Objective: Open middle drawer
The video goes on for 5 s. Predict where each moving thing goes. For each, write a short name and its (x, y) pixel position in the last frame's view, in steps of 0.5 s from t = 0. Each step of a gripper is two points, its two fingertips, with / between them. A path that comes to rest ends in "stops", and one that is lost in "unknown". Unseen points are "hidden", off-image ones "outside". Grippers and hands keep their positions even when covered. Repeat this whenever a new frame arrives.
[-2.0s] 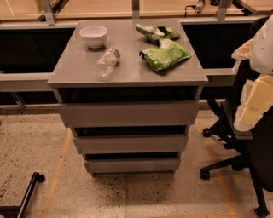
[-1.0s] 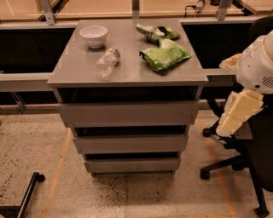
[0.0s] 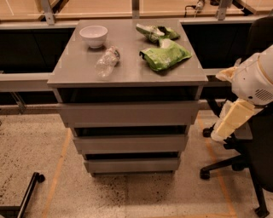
robot gripper: (215, 138)/(217, 76) (211, 148)/(208, 89) (206, 157)/(195, 101) (205, 160)/(195, 104) (200, 165)/(192, 111) (190, 168)/(184, 119) (188, 171)/(183, 123) (183, 176)/(180, 131) (180, 174)/(179, 133) (177, 172)/(179, 134) (176, 171)/(180, 135)

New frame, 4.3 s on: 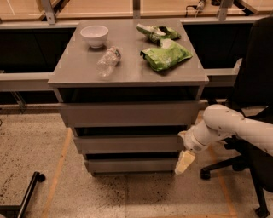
grey drawer: (131, 142) (131, 142) (131, 142) (131, 142) (131, 142) (131, 142) (131, 142) (130, 143) (130, 146) (130, 150) (130, 147)
robot gripper: (178, 172)/(179, 134) (176, 172)/(180, 135) (175, 171)/(181, 135) (173, 169)/(180, 135) (170, 165)/(177, 133) (167, 162)/(174, 131) (165, 161)/(171, 130) (162, 159)/(169, 132) (162, 158)/(167, 138) (162, 157)/(164, 146) (160, 156)/(162, 142)

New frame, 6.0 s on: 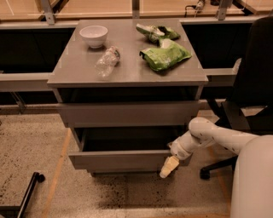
grey drawer: (130, 151) (130, 152) (130, 155) (130, 157) (131, 157) (131, 157) (131, 158) (131, 160) (131, 161) (131, 169) (131, 173)
robot gripper: (163, 176)/(168, 145) (162, 171)/(166, 149) (163, 167)/(164, 157) (166, 168)/(166, 158) (167, 178)/(171, 153) (167, 181)/(171, 150) (167, 183)/(172, 154) (167, 185)/(172, 161) (168, 187)/(172, 169) (168, 192)/(171, 179) (166, 195)/(169, 172)

